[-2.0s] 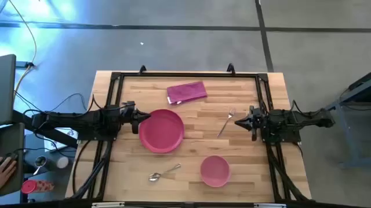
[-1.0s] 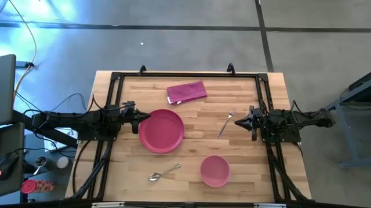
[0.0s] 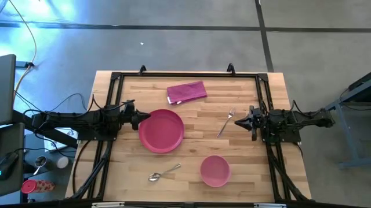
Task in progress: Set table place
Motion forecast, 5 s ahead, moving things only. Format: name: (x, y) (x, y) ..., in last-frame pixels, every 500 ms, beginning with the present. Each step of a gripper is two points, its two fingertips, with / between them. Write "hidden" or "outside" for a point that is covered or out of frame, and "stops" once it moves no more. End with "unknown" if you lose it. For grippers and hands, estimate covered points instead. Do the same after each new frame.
pink plate: (162, 131) (162, 131) (163, 131) (165, 132) (168, 132) (177, 131) (185, 131) (190, 131) stops
robot's left gripper: (151, 115)/(151, 115) (150, 107)/(150, 107) (161, 121)/(161, 121) (164, 134)/(164, 134) (174, 137)/(174, 137) (193, 133)/(193, 133) (185, 120)/(185, 120) (144, 101)/(144, 101) (138, 101)/(138, 101) stops
robot's right gripper: (234, 123)/(234, 123) (239, 103)/(239, 103) (249, 92)/(249, 92) (240, 77)/(240, 77) (237, 72)/(237, 72) (236, 74)/(236, 74) (234, 78)/(234, 78) (185, 94)/(185, 94) (173, 99)/(173, 99) (175, 96)/(175, 96) (177, 98)/(177, 98)

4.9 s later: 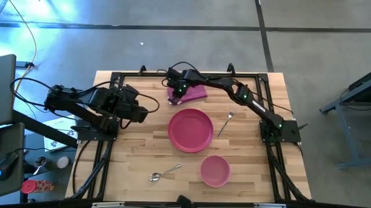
robot's right gripper: (175, 97)/(175, 97) (183, 99)/(183, 99) (183, 95)/(183, 95) (194, 95)/(194, 95) (196, 94)/(196, 94) (199, 99)/(199, 99) (199, 91)/(199, 91) (205, 104)/(205, 104) (202, 94)/(202, 94) (214, 110)/(214, 110) (232, 135)/(232, 135)

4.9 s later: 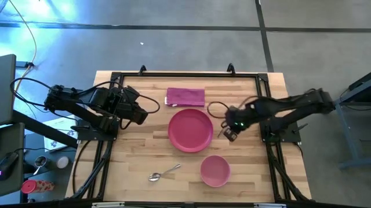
pink bowl: (215, 171) (215, 171) (213, 164) (211, 157) (196, 132) (191, 131) stops
robot's right gripper: (230, 131)/(230, 131) (226, 145)/(228, 142) (221, 159)/(223, 153) (217, 150)/(217, 150) (199, 114)/(199, 114) (195, 122)/(195, 122) (194, 119)/(195, 118) (206, 114)/(209, 110) (218, 124)/(223, 123) (224, 122)/(229, 122) (225, 122)/(230, 123)

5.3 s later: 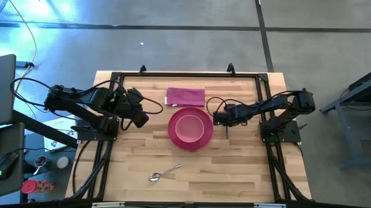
metal fork: (227, 122) (209, 106) (192, 90) (187, 91) (184, 92) (182, 98) (166, 112) (158, 126) stops
robot's left gripper: (142, 106)/(142, 106) (180, 116)/(180, 116) (190, 104)/(193, 109) (191, 97)/(195, 103) (192, 97)/(192, 98) (191, 101)/(191, 102) (166, 120)/(166, 120) (159, 134)/(159, 134) (160, 138)/(160, 138) (159, 134)/(159, 134) (158, 134)/(160, 134)
robot's right gripper: (225, 121)/(225, 121) (213, 91)/(213, 91) (193, 90)/(193, 90) (188, 92)/(188, 92) (185, 93)/(185, 93) (188, 91)/(190, 89) (217, 74)/(221, 70) (214, 80)/(219, 76) (214, 80)/(218, 77) (213, 84)/(217, 81) (212, 87)/(216, 83)

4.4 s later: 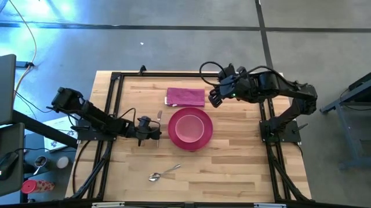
robot's left gripper: (160, 134)/(160, 134) (158, 134)/(160, 134) (156, 137)/(159, 137) (146, 127)/(147, 127) (151, 116)/(151, 116) (154, 114)/(154, 114) (158, 113)/(158, 113) (159, 132)/(159, 132) (159, 157)/(161, 164) (162, 166)/(166, 174) (160, 167)/(163, 175)
robot's right gripper: (213, 84)/(217, 80) (212, 87)/(216, 83) (213, 88)/(217, 83) (213, 88)/(216, 84) (213, 88)/(217, 84) (213, 88)/(217, 84) (213, 88)/(217, 84) (214, 89)/(217, 84) (214, 92)/(217, 87) (228, 86)/(231, 81) (232, 85)/(235, 80)

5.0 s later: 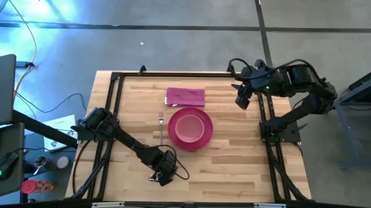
metal spoon: (164, 173) (167, 159) (169, 145) (173, 130) (176, 120) hidden hidden hidden (184, 96) (221, 80) (231, 120)
robot's left gripper: (160, 167)/(163, 175) (160, 166)/(161, 167) (161, 159)/(161, 159) (172, 125)/(172, 125) (173, 121)/(173, 121) (173, 120)/(173, 120) (174, 119)/(174, 119) (175, 120)/(175, 120) (179, 117)/(179, 122) (160, 104)/(162, 107) (150, 98)/(152, 100)
robot's right gripper: (232, 85)/(235, 80) (232, 85)/(235, 80) (231, 88)/(233, 83) (213, 95)/(213, 93) (197, 113)/(197, 109) (191, 121)/(190, 117) (189, 127)/(188, 123) (189, 125)/(189, 125) (196, 101)/(196, 101) (237, 81)/(237, 81) (224, 132)/(224, 132)

